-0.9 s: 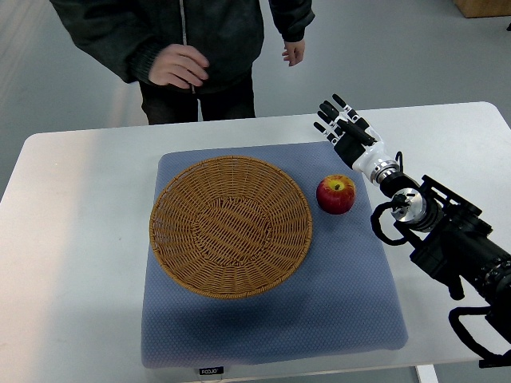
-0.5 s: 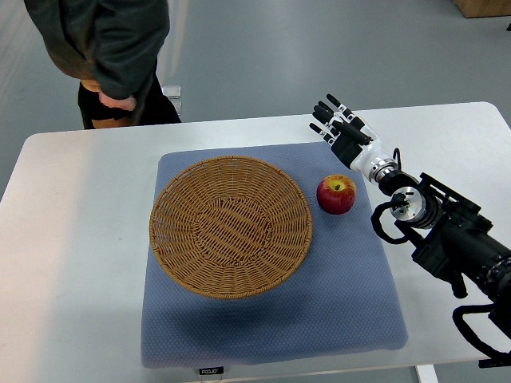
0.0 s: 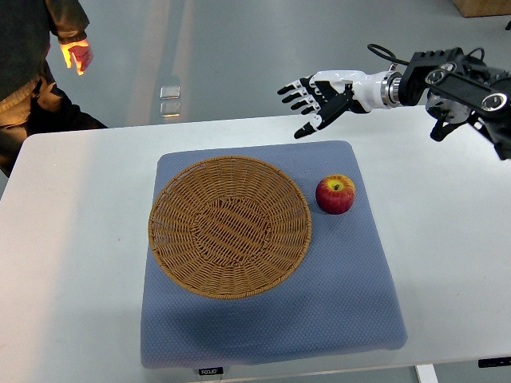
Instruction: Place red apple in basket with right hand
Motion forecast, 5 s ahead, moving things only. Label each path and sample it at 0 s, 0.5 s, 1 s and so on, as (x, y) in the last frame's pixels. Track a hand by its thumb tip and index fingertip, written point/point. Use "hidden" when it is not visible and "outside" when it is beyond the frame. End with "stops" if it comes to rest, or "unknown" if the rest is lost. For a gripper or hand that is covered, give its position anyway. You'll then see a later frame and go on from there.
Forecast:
red apple: (336, 195) (336, 195) (336, 195) (336, 195) (335, 195) (344, 159) (285, 169) (212, 193) (228, 206) (236, 217) (237, 219)
black and white robot hand: (296, 136)/(279, 93) (355, 184)/(318, 154) (358, 200)/(323, 168) (351, 209)/(317, 177) (345, 210)/(319, 181) (354, 173)/(328, 145) (299, 183)/(267, 156) (229, 207)/(191, 180) (243, 219)/(210, 193) (250, 232)/(218, 205) (239, 226)/(199, 193)

